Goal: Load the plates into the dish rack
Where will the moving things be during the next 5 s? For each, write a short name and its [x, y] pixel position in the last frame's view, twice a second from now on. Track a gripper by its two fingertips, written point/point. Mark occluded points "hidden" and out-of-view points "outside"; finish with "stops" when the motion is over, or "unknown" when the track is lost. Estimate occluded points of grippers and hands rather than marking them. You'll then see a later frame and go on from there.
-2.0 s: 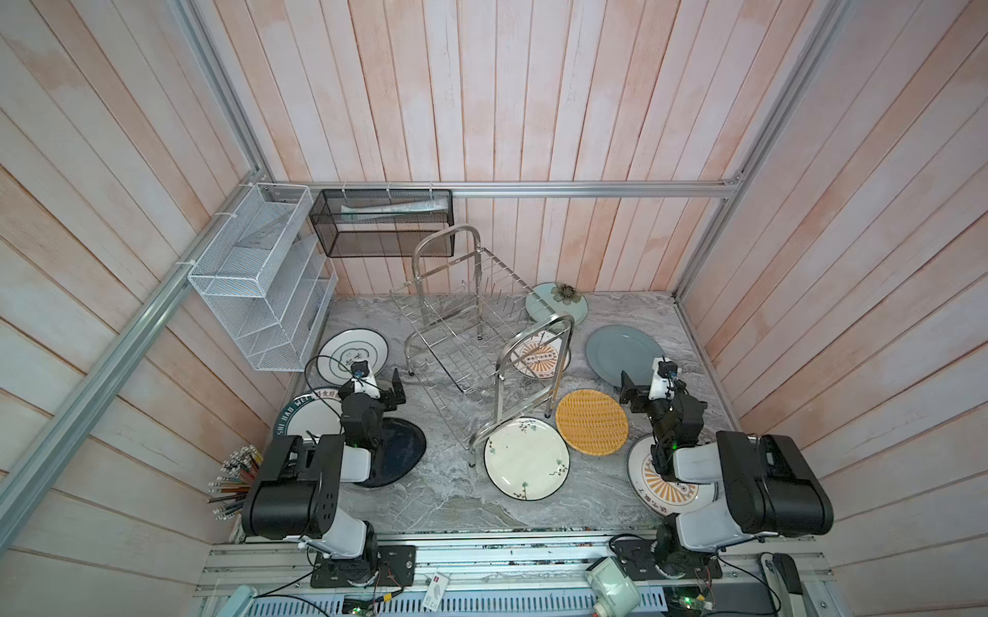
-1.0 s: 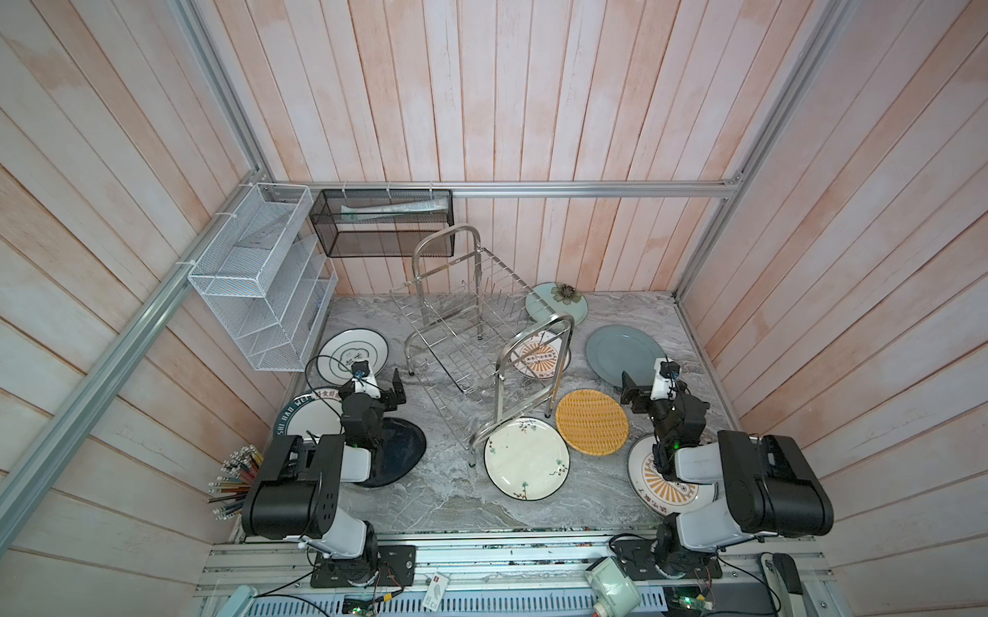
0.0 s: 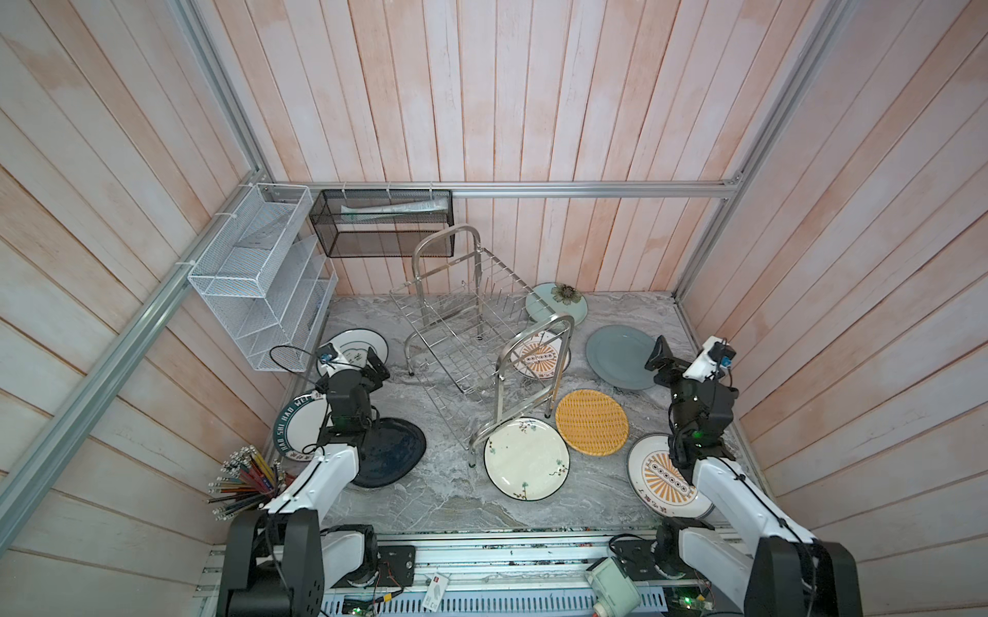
chrome wire dish rack: [489, 339] [489, 339] [489, 339] [489, 339] [484, 338] [480, 337] [479, 336] [480, 328] [480, 318] stops
small orange sunburst plate: [540, 353] [540, 353] [540, 353] [540, 353] [540, 353] [540, 353] [540, 353] [540, 353] [530, 346] [523, 342] [522, 341]
robot's left gripper: [335, 368]/[371, 350] [378, 387]/[410, 375] [393, 354]/[425, 347] [382, 350]/[416, 342] [378, 353]/[412, 341] [374, 356]/[408, 343] [374, 356]/[408, 343] [370, 362]/[403, 347] [369, 371]/[403, 355] [371, 369]/[406, 354] [378, 347]/[406, 339]
robot's right gripper: [659, 339]/[698, 352] [606, 367]/[633, 377] [558, 413]/[588, 411] [551, 411]/[583, 406] [545, 402]/[578, 397] [549, 394]/[578, 390] [540, 402]/[568, 395] [543, 381]/[571, 379] [549, 353]/[574, 357] [556, 340]/[579, 344] [563, 351]/[584, 352]

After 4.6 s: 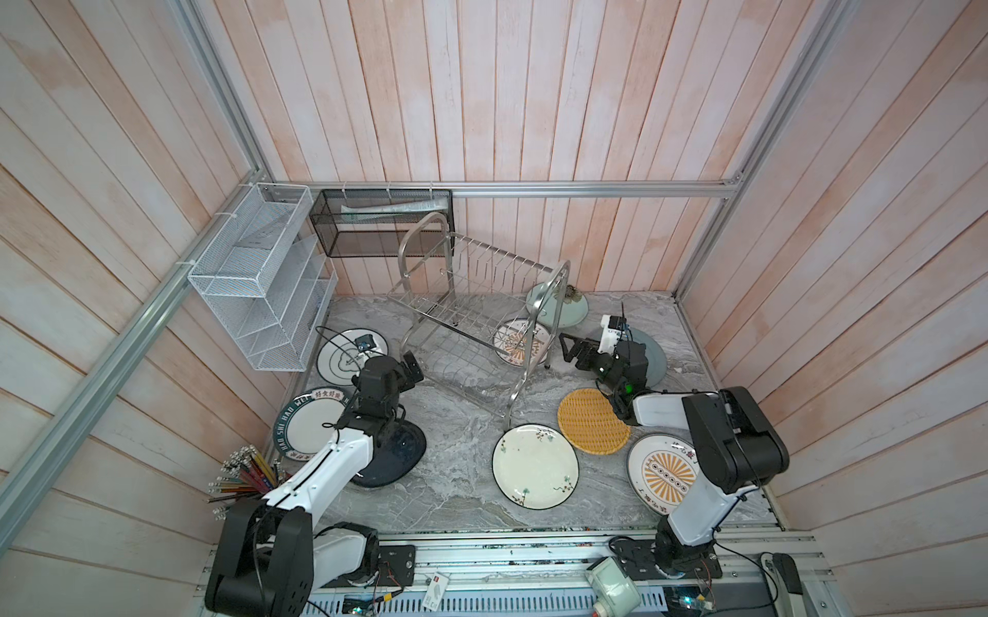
cream floral plate: [536, 466] [536, 467] [536, 467] [540, 474] [547, 482] stops
robot's left gripper: [374, 368]/[410, 353] [381, 343]/[409, 338] [408, 340]/[431, 339] [416, 351]/[440, 351] [395, 358]/[423, 350] [381, 361]/[409, 349] [375, 362]/[404, 348] [439, 372]/[463, 377] [469, 392]/[491, 399] [468, 386]/[490, 393] [456, 378]/[481, 384]
robot's right gripper: [560, 336]/[583, 340] [556, 359]/[577, 358] [531, 372]/[551, 369] [528, 362]/[547, 362] [520, 339]/[536, 339] [520, 328]/[537, 331] [587, 311]/[609, 320] [653, 357]/[672, 383] [651, 373]/[662, 398] [648, 359]/[654, 380] [646, 367]/[647, 374]

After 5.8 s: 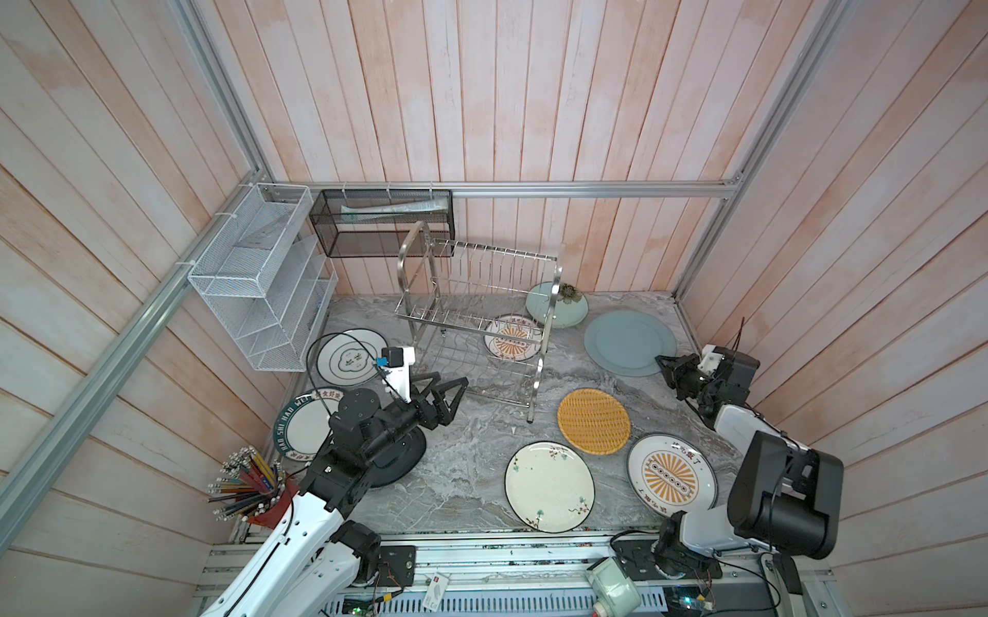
large grey-green plate: [630, 342] [614, 289] [599, 236] [554, 226] [520, 232] [511, 234] [507, 238] [505, 242] [501, 252] [477, 250] [470, 256]
robot's left gripper: [440, 374]/[466, 381] [445, 336]/[474, 352] [471, 276]/[505, 305] [515, 265]/[539, 294] [506, 261]/[522, 285] [505, 272]/[519, 297] [516, 268]/[525, 287] [520, 275]/[520, 276] [518, 284]/[519, 287] [490, 275]/[493, 277] [470, 273]/[474, 275]
robot's right gripper: [656, 357]/[657, 360] [667, 305]/[667, 307] [654, 229]/[654, 232] [592, 236]/[593, 239] [559, 240]/[560, 243] [551, 240]/[552, 242] [549, 243]/[550, 246] [545, 244]/[546, 246] [545, 213]/[557, 237] [573, 233]/[598, 244] [562, 349]/[595, 353]

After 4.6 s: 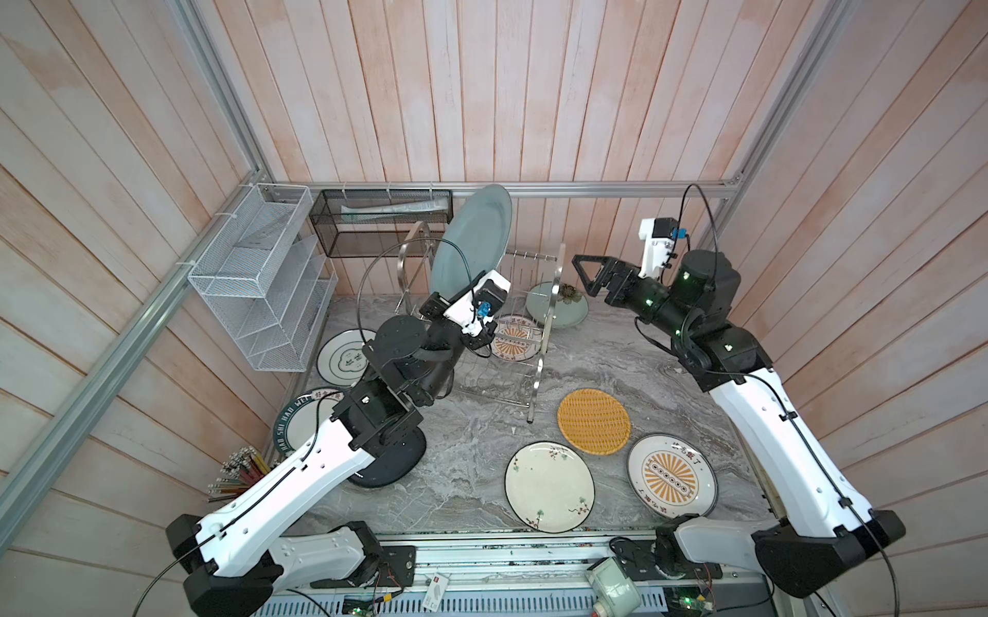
large grey-green plate: [471, 248] [469, 258] [484, 263] [491, 266] [505, 271] [529, 272] [549, 262] [561, 257] [562, 266] stops
robot's left gripper: [486, 274]/[489, 276] [468, 271]/[471, 273] [482, 275]/[485, 276] [483, 268]/[486, 270] [492, 272]/[494, 273] [529, 275]/[532, 276] [548, 270]/[551, 270] [559, 262]/[562, 263] [560, 267]/[563, 268] [561, 273]/[564, 274] [563, 265]/[574, 268]
robot's right gripper: [574, 257]/[602, 265] [551, 365]/[584, 368] [527, 382]/[559, 385] [527, 381]/[561, 385] [547, 373]/[580, 379] [539, 367]/[568, 368] [547, 368]/[575, 368] [551, 371]/[577, 373] [551, 372]/[577, 374] [552, 373]/[578, 376] [562, 366]/[588, 370]

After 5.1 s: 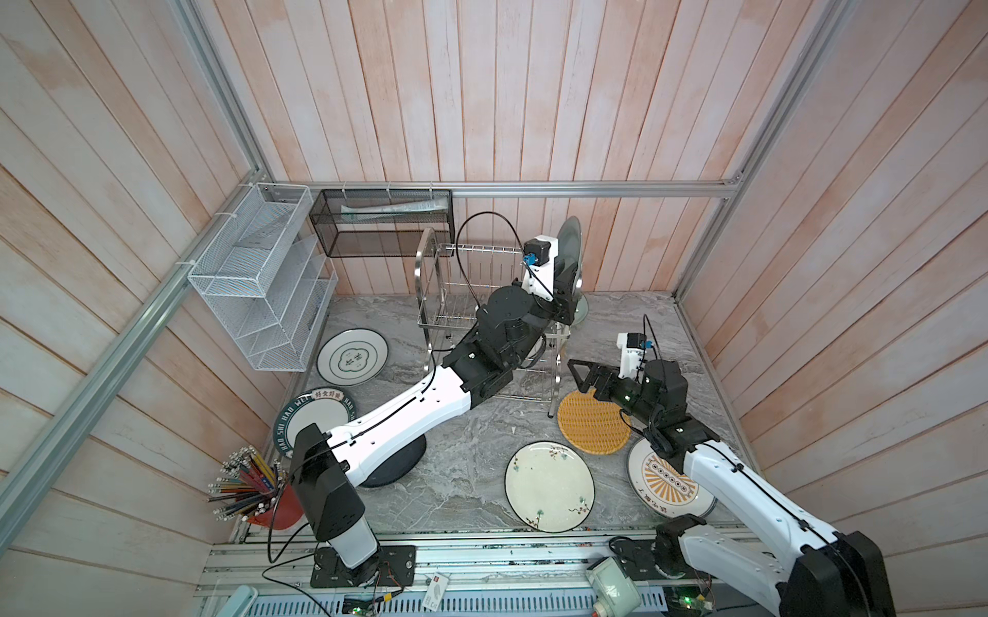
mint plate with flower: [556, 305] [556, 305] [556, 305] [556, 305] [556, 305] [556, 305] [556, 305] [556, 305] [555, 303] [571, 314] [602, 333]
robot's left gripper: [565, 261]/[577, 264] [564, 252]/[579, 256] [535, 245]/[554, 251] [468, 300]/[512, 325] [434, 378]/[472, 403] [429, 398]/[467, 417] stops
robot's right gripper: [569, 363]/[594, 367] [578, 361]/[603, 366] [585, 360]/[610, 366] [593, 364]/[618, 372] [597, 359]/[617, 378] [585, 318]/[598, 339] [576, 313]/[585, 330] [569, 309]/[574, 323] [569, 315]/[570, 321] [575, 324]/[576, 327] [634, 357]/[634, 359]

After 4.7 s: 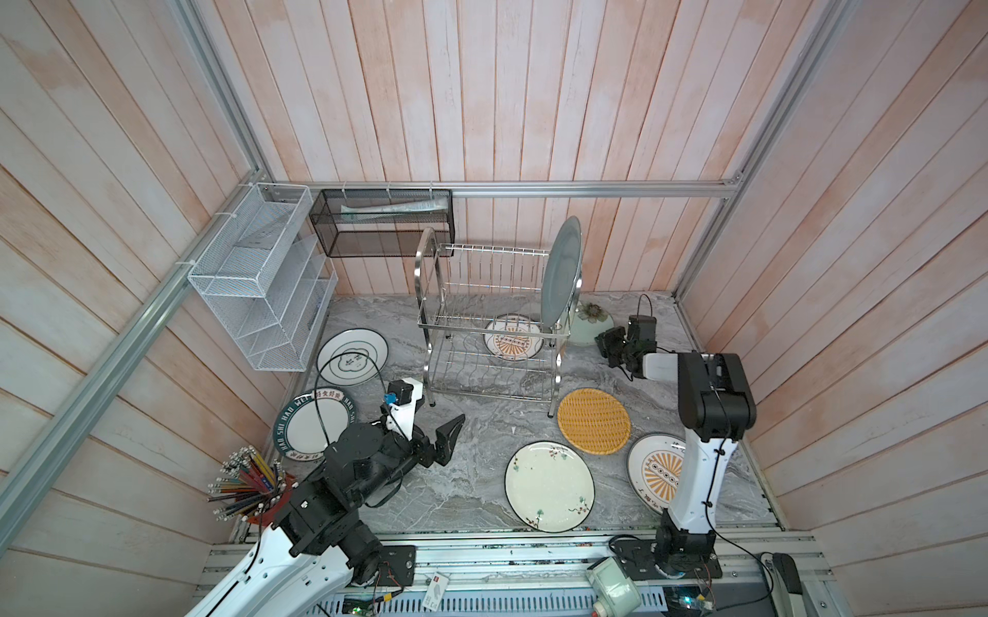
mint plate with flower: [582, 322] [615, 341] [630, 368] [617, 395] [607, 404] [606, 404] [603, 408] [596, 420] [591, 416] [573, 371] [547, 309]
robot's left gripper: [426, 398]/[464, 418] [437, 398]/[473, 419] [487, 400]/[517, 427] [549, 412]/[574, 454] [585, 413]/[595, 453] [602, 421]/[604, 444] [607, 429]/[607, 433] [596, 438]/[597, 442] [580, 452]/[581, 456] [572, 388]/[574, 394] [542, 314]/[545, 318]
robot's right gripper: [595, 337]/[596, 339] [653, 364]/[653, 366] [654, 389]/[656, 392] [643, 415]/[644, 418] [636, 418]/[637, 421] [635, 418]/[636, 421] [637, 419]/[638, 422] [626, 371]/[638, 396] [642, 347]/[657, 366] [627, 378]/[641, 388] [619, 390]/[630, 396]

